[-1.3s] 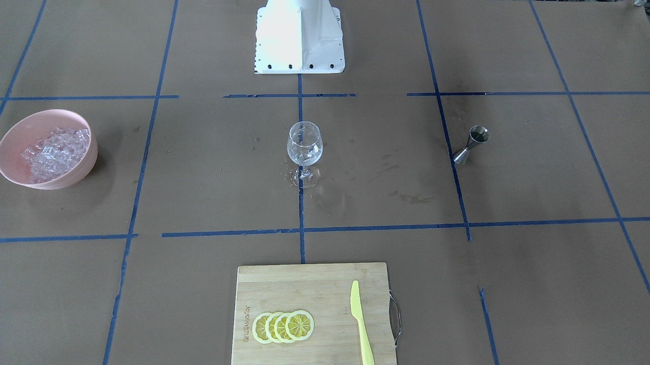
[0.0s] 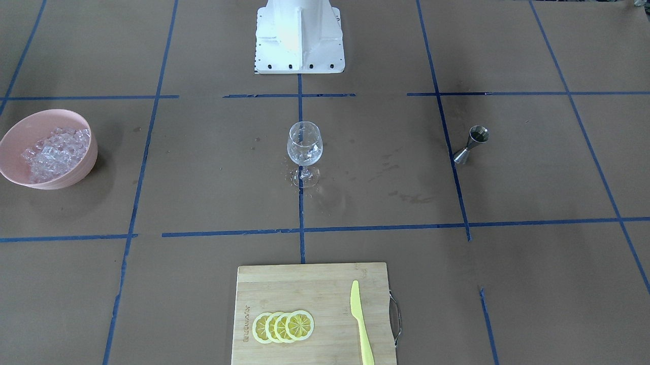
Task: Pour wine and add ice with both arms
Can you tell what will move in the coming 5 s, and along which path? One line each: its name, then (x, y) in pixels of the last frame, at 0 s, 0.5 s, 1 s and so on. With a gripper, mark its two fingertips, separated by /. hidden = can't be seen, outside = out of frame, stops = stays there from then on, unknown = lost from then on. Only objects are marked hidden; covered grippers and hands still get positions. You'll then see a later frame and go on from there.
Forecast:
robot's left gripper: outside outside outside outside outside/(607, 108) (593, 134)/(547, 115) (532, 136)/(490, 124) (507, 135)/(469, 129) (496, 137)/(461, 133) (490, 144)/(456, 141) (480, 152)/(449, 149)

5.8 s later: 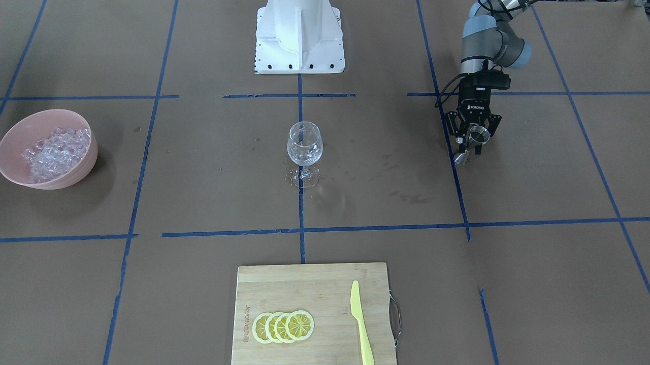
steel jigger: (470, 145) (472, 144) (468, 140) (451, 131) (417, 123) (374, 117) (362, 120) (350, 123) (341, 127) (339, 130) (337, 134)
robot's left gripper: (478, 155)/(463, 154) (476, 155)/(468, 155) (473, 152)/(465, 152) (459, 144)/(451, 143) (417, 137)/(408, 135) (376, 133)/(367, 131) (352, 138)/(343, 138) (347, 140)/(340, 140) (347, 142)/(341, 143) (342, 147)/(337, 148) (342, 147)/(338, 149)

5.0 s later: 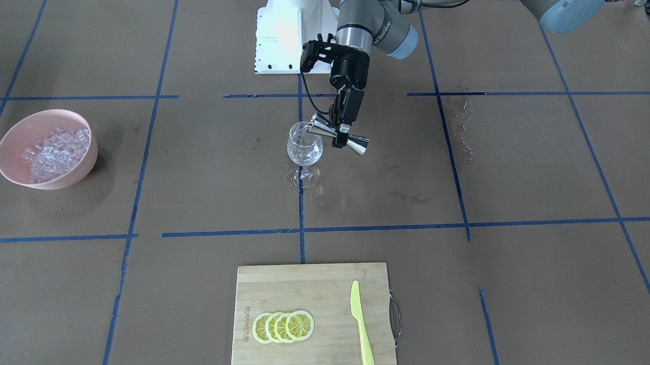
steel jigger: (337, 134) (337, 131) (336, 128) (336, 123) (341, 120) (374, 120) (417, 120) (450, 117) (477, 118) (482, 127) (488, 136)
robot's left gripper: (342, 147)/(338, 149) (342, 144)/(340, 146) (340, 140)/(340, 143) (339, 136)/(339, 139) (342, 131)/(341, 135) (374, 133)/(371, 136) (435, 130)/(429, 132) (475, 128)/(466, 128) (477, 133)/(467, 131) (481, 145)/(472, 143) (489, 153)/(480, 151)

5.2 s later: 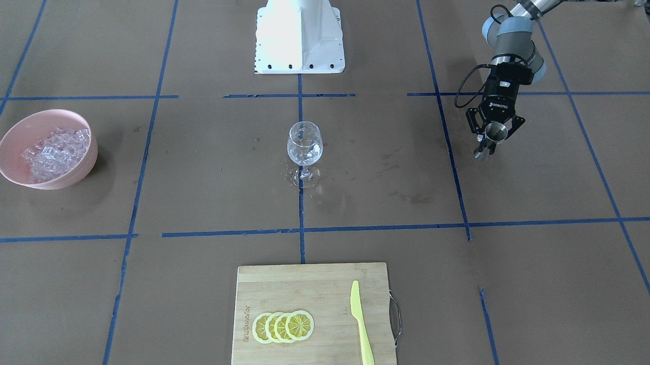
steel jigger: (490, 139) (482, 138) (475, 137) (471, 138) stops
robot's left gripper: (490, 154)/(482, 152) (482, 153)/(474, 151) (474, 149)/(466, 147) (467, 150)/(459, 148) (467, 151)/(460, 149) (468, 151)/(461, 149) (468, 151)/(460, 149) (470, 151)/(458, 148) (485, 148)/(459, 143) (495, 141)/(460, 134) (496, 135)/(459, 126)

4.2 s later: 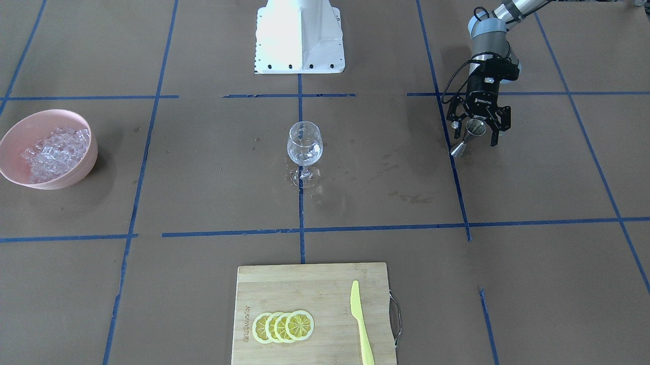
robot's left gripper: (493, 145)/(459, 138) (494, 138)/(459, 130) (501, 141)/(463, 131) (534, 168)/(491, 157) (602, 194)/(553, 184) outside outside outside outside outside outside
robot's right gripper: outside outside outside outside outside outside outside outside outside outside (20, 142)/outside

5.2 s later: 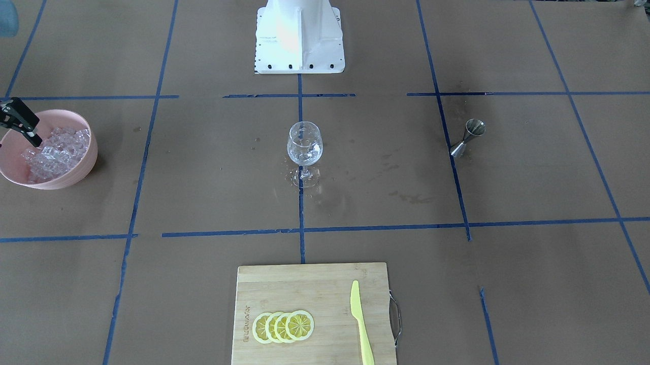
clear ice cube: (53, 151) (53, 151) (53, 151) (53, 151) (54, 149) (60, 148) (111, 144) (162, 140) (234, 123) (275, 117) (305, 114)
robot's right gripper: (39, 146)/(0, 151) (59, 148)/(32, 148) (64, 150)/(39, 150) (63, 152)/(40, 152) (57, 154)/(48, 154) (63, 147)/(54, 148) (97, 140)/(87, 143) (158, 142)/(147, 145) (240, 120)/(229, 123) (301, 118)/(291, 120) (313, 113)/(302, 114)

